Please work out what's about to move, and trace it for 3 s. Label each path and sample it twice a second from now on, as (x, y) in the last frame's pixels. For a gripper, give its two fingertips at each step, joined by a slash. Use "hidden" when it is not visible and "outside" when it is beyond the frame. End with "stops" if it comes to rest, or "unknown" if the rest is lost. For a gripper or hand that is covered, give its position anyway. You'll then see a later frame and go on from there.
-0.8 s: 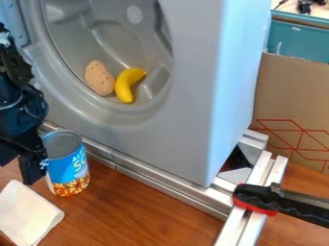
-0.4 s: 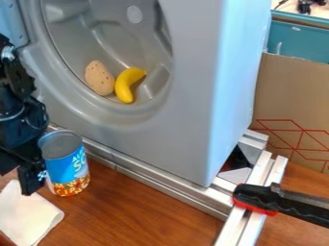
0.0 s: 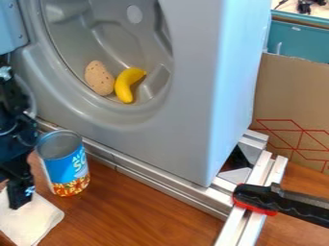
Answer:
white folded cloth: (24, 215) (24, 215) (24, 215) (26, 216) (65, 228) (120, 234) (162, 239)
black robot gripper: (14, 208)/(0, 188) (6, 213)/(0, 195) (5, 221)/(0, 203) (13, 226)/(0, 209) (56, 240)/(33, 224) (113, 244)/(85, 231) (156, 244)/(127, 237)

